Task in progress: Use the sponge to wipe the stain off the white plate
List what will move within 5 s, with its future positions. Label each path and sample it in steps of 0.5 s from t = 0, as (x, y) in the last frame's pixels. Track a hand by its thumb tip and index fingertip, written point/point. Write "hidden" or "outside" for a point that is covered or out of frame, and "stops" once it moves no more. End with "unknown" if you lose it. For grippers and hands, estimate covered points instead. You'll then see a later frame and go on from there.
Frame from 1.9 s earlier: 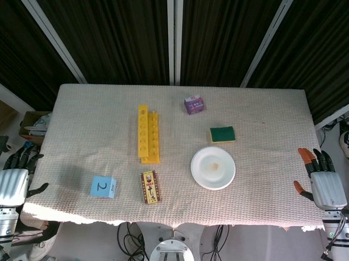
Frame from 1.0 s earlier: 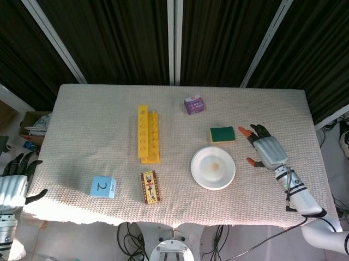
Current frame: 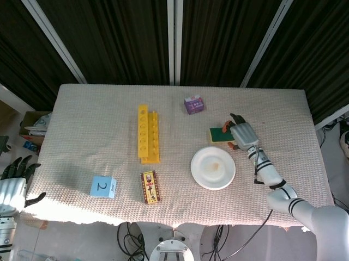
green and yellow sponge: (222, 135) (221, 134) (223, 136) (219, 159) (221, 164) (220, 165) (223, 166) (225, 167) (210, 165) (206, 166) (215, 163)
right robot hand: (228, 143)/(224, 131) (224, 140)/(221, 131) (228, 138)/(223, 130) (223, 161)/(217, 154) (224, 167)/(218, 161) (223, 168)/(216, 162) (225, 169)/(218, 161) (226, 169)/(219, 159) (212, 167)/(203, 157) (210, 167)/(202, 158) (218, 161)/(212, 155)

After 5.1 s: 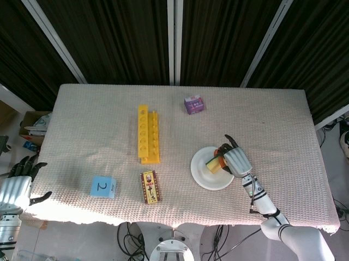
green and yellow sponge: (218, 163) (222, 159) (216, 162) (221, 155) (216, 159) (220, 159) (228, 165) (219, 160) (210, 154) (212, 159) (211, 147)
right robot hand: (220, 159)/(215, 154) (225, 155)/(219, 150) (218, 158)/(212, 152) (224, 151)/(219, 145) (218, 156)/(213, 149) (223, 156)/(218, 148) (231, 161)/(225, 154) (221, 158)/(214, 150) (214, 152)/(208, 143) (214, 156)/(207, 148) (214, 146)/(208, 136)

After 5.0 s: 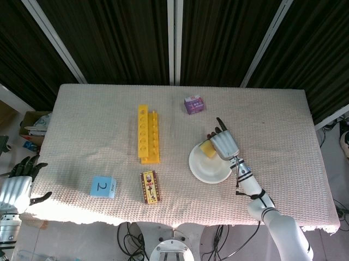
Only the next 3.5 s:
green and yellow sponge: (211, 147) (210, 156) (212, 151) (220, 140) (233, 129) (235, 126) stops
right robot hand: (214, 146)/(208, 136) (213, 153)/(207, 145) (215, 149)/(208, 140) (223, 138)/(217, 129) (235, 126)/(232, 117) (237, 124)/(234, 111) (249, 129)/(250, 105) (290, 147)/(296, 124)

